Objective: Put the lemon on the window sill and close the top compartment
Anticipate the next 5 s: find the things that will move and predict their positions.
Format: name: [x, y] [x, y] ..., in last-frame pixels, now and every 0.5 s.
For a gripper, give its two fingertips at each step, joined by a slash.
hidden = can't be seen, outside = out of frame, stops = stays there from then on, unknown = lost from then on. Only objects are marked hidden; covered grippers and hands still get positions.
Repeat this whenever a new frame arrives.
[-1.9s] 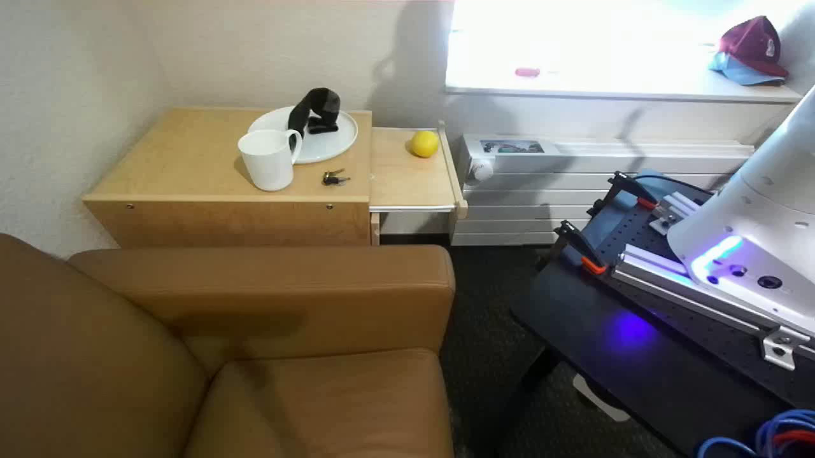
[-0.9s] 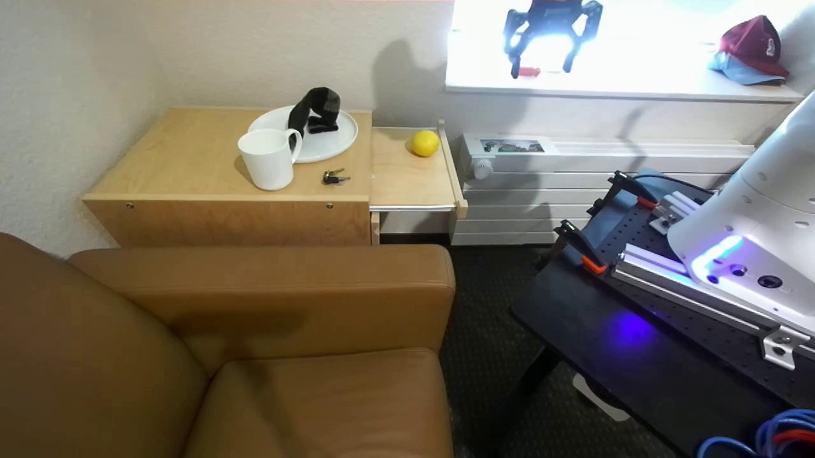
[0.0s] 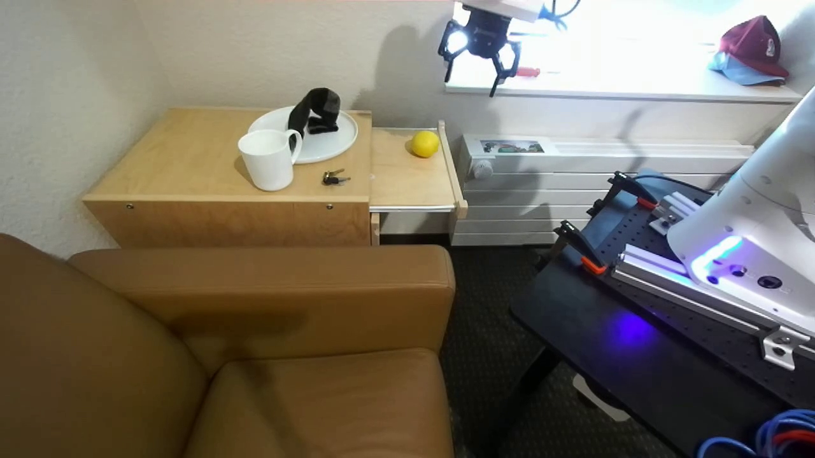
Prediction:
yellow lemon: [425, 144] [425, 144] [425, 144] [425, 144] [424, 145] [427, 140] [445, 115] [474, 90] [532, 72] [542, 65] [529, 68]
gripper: [489, 94]/[448, 81] [459, 118]/[426, 100] [456, 128]/[427, 110] [438, 139]/[417, 119] [437, 149]/[419, 129] [434, 148]/[422, 133] [436, 138]/[423, 123] [484, 91]/[471, 78] [550, 71]/[541, 60] [553, 66]/[547, 56] [512, 82]/[515, 69]

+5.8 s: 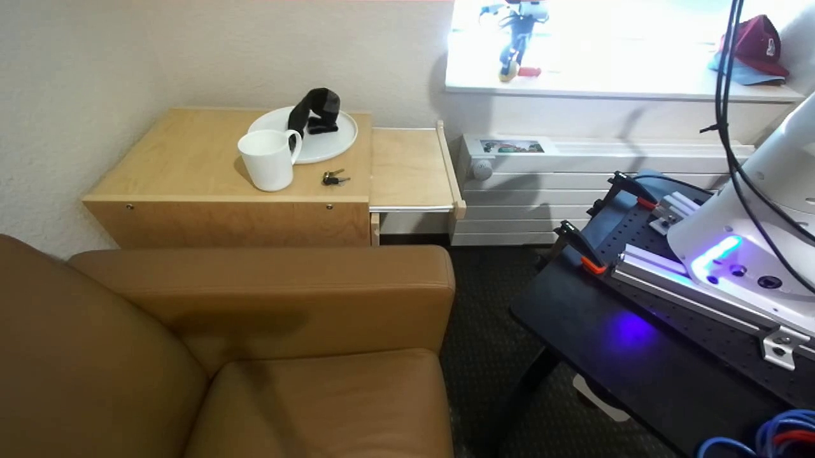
gripper: [506, 73]/[517, 65] [495, 71]/[508, 64] [501, 53]/[513, 40] [526, 39]/[526, 26] [536, 52]/[528, 40] [541, 85]/[528, 76] [557, 118]/[534, 114] [562, 136]/[534, 133] [555, 162]/[528, 160] [505, 207]/[481, 194] [469, 207]/[449, 186]

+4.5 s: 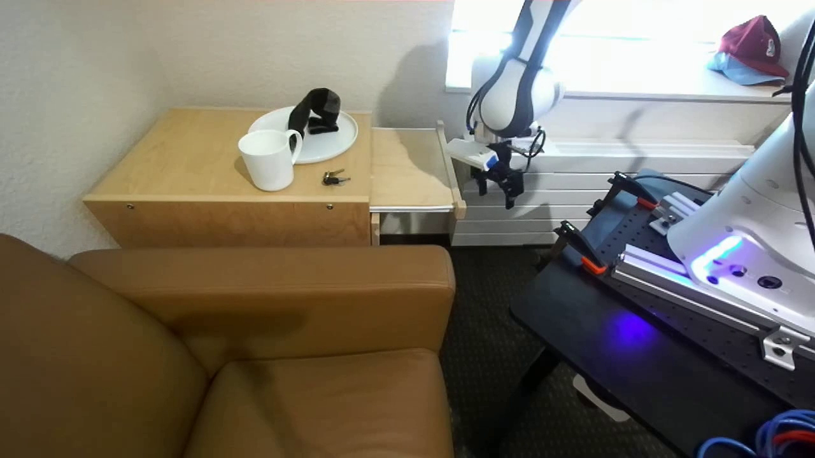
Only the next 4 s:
light wooden drawer: [414, 169] [404, 169] [381, 169] [375, 169] [374, 169] [374, 169] [363, 169] [341, 169] [338, 169]
gripper: [509, 206]/[484, 194] [470, 207]/[451, 187] [447, 193]/[427, 171] [439, 195]/[415, 175] [447, 191]/[425, 170] [457, 185]/[438, 164] [430, 196]/[410, 175] [410, 206]/[390, 185] [408, 208]/[387, 186]

